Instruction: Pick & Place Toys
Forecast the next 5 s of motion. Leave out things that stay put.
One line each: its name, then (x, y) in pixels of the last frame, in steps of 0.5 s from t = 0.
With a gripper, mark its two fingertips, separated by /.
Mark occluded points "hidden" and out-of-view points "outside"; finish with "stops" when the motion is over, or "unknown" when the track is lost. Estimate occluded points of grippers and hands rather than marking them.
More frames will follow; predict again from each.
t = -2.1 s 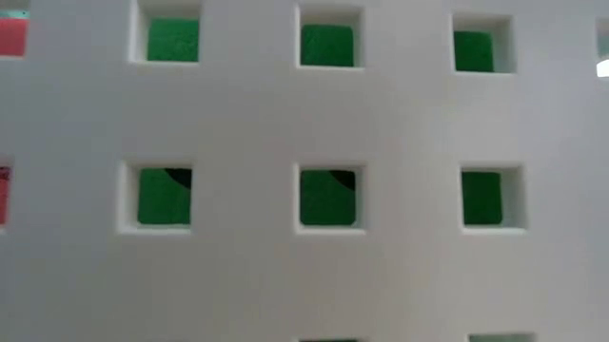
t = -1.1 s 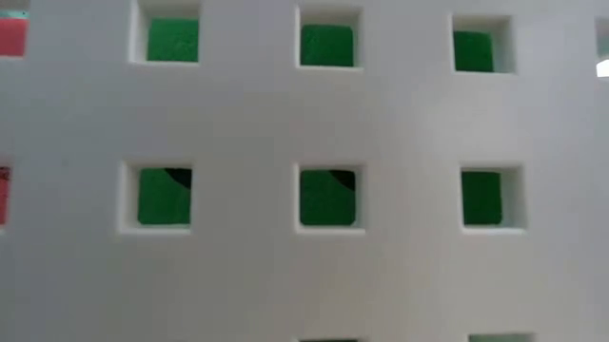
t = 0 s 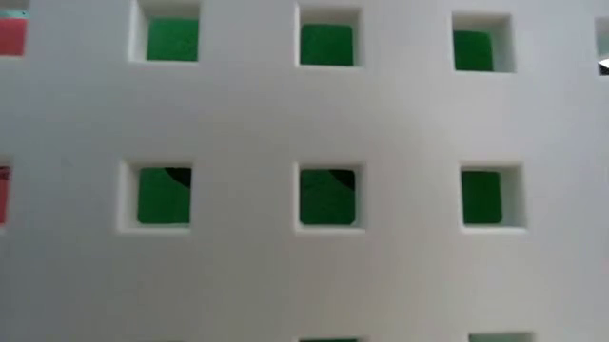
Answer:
white perforated plastic basket: (304, 171) (304, 171) (304, 171) (304, 171) (304, 171) (304, 171) (304, 171) (304, 171) (304, 171) (304, 171) (282, 161)

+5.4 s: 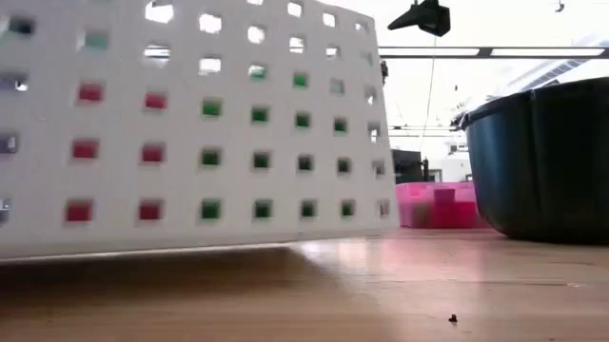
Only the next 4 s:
white perforated plastic basket: (190, 123) (160, 135) (91, 143) (84, 144) (76, 145) (70, 146) stops
left gripper: outside outside outside outside outside outside (203, 101)/(207, 100) (266, 144)/(269, 144) (279, 172)/(282, 172)

